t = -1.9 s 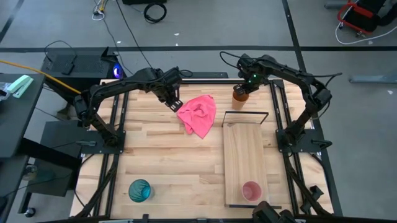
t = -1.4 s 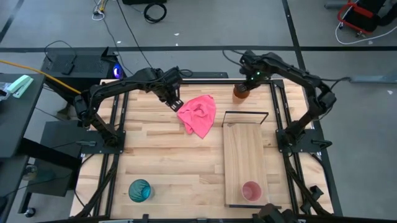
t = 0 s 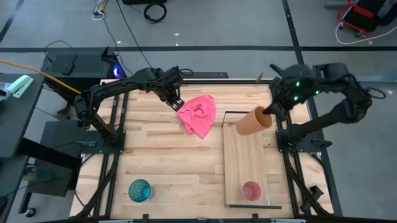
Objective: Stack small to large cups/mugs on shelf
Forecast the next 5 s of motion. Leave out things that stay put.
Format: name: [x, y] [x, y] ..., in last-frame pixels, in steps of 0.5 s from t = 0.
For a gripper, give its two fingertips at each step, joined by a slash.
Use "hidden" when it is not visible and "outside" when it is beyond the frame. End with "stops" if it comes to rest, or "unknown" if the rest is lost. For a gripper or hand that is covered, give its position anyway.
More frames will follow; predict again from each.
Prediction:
orange cup: [254, 121] [257, 146] [253, 153] [250, 159] stops
robot's left gripper: [173, 101]/[175, 102] [173, 101]/[175, 102] [173, 101]/[175, 102] [173, 101]/[175, 102] [173, 101]/[175, 102] [173, 101]/[175, 102] [172, 101]/[174, 103] [162, 105]/[163, 106] [143, 111]/[145, 112] [137, 133]/[138, 134] [125, 163]/[127, 164]
robot's right gripper: [263, 113]/[263, 113] [262, 139]/[262, 139] [256, 148]/[256, 148] [253, 152]/[253, 152] [252, 153]/[253, 152] [252, 154]/[253, 151] [255, 150]/[256, 146] [257, 141]/[259, 138] [257, 134]/[259, 131] stops

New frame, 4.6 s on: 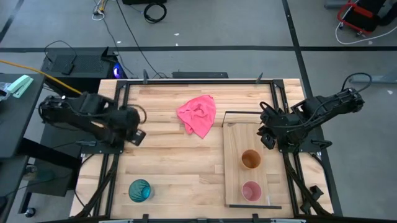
teal translucent tumbler: [141, 191] [141, 191] [141, 191] [141, 191] [141, 191] [141, 191] [141, 190] [142, 188] [150, 180] [168, 162] [187, 143]
robot's left gripper: [135, 138]/[136, 138] [128, 167]/[130, 168] [127, 180]/[132, 181] [126, 181]/[133, 184] [128, 182]/[134, 185] [130, 182]/[136, 185] [131, 182]/[135, 184] [133, 183]/[134, 183] [140, 179]/[140, 179] [161, 153]/[161, 153] [182, 123]/[182, 123]

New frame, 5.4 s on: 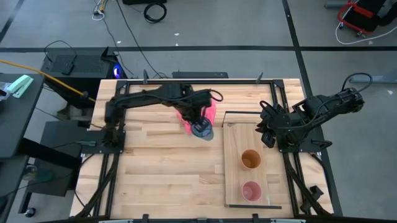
teal translucent tumbler: [202, 129] [205, 131] [207, 133] [209, 135] [209, 135] [210, 136] [213, 137] stops
robot's left gripper: [195, 121]/[195, 121] [202, 125]/[202, 125] [204, 126]/[204, 126] [203, 127]/[203, 127] [203, 127]/[204, 129] [202, 126]/[205, 129] [208, 126]/[211, 129] [202, 114]/[205, 118] [184, 99]/[187, 103] [173, 104]/[175, 107] [181, 106]/[184, 109]
robot's right gripper: [256, 130]/[257, 127] [255, 130]/[256, 126] [254, 129]/[255, 125] [253, 129]/[255, 125] [253, 129]/[255, 125] [253, 129]/[254, 125] [244, 125]/[245, 122] [234, 127]/[235, 123] [227, 125]/[229, 122] [220, 126]/[221, 122] [218, 128]/[219, 125]

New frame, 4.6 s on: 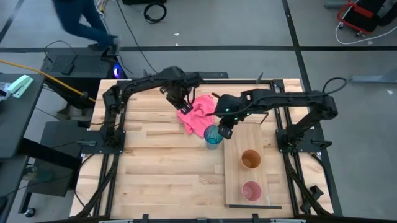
teal translucent tumbler: [213, 137] [213, 137] [213, 137] [213, 137] [213, 137] [214, 137] [216, 136] [218, 135] [235, 124] [250, 128] [248, 133]
robot's left gripper: [175, 106]/[178, 108] [181, 106]/[184, 109] [182, 107]/[185, 109] [183, 106]/[186, 109] [184, 106]/[186, 109] [184, 106]/[187, 108] [185, 107]/[188, 109] [187, 107]/[190, 109] stops
robot's right gripper: [219, 127]/[220, 123] [218, 127]/[219, 124] [217, 128]/[219, 124] [217, 129]/[219, 126] [217, 129]/[219, 126] [217, 130]/[219, 126] [218, 127]/[218, 127] [219, 126]/[219, 126] [232, 113]/[232, 113] [252, 117]/[252, 117] [251, 124]/[251, 124]

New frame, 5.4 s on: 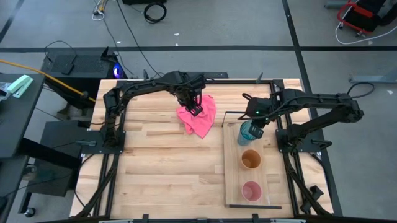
robot's left gripper: [190, 107]/[192, 109] [190, 107]/[192, 109] [190, 107]/[192, 109] [190, 107]/[192, 110] [187, 102]/[190, 104] [178, 102]/[180, 105] [172, 112]/[173, 116] [165, 118]/[163, 123] [137, 112]/[135, 117] [140, 118]/[137, 122] [145, 123]/[143, 127]
robot's right gripper: [252, 124]/[252, 124] [252, 124]/[252, 124] [252, 125]/[253, 123] [254, 125]/[256, 122] [258, 116]/[260, 113] [274, 109]/[275, 107] [294, 99]/[293, 97] [303, 103]/[298, 100] [312, 99]/[308, 96] [292, 107]/[288, 104] [276, 114]/[272, 112]

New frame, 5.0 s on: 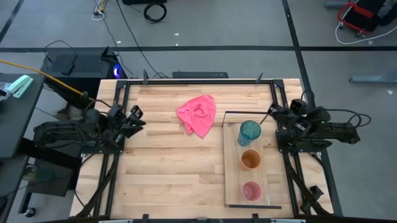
robot's left gripper: [145, 123]/[143, 127] [150, 124]/[148, 128] [158, 127]/[156, 131] [159, 128]/[158, 132] [159, 128]/[158, 132] [159, 128]/[158, 132] [159, 128]/[158, 132] [159, 128]/[158, 132] [161, 130]/[159, 134] [160, 125]/[159, 129] [155, 123]/[154, 127]
robot's right gripper: [276, 114]/[272, 112] [270, 118]/[266, 116] [263, 125]/[260, 122] [260, 126]/[258, 123] [256, 119]/[256, 115] [257, 99]/[258, 96] [266, 85]/[269, 84] [270, 83]/[273, 82] [267, 87]/[270, 85] stops

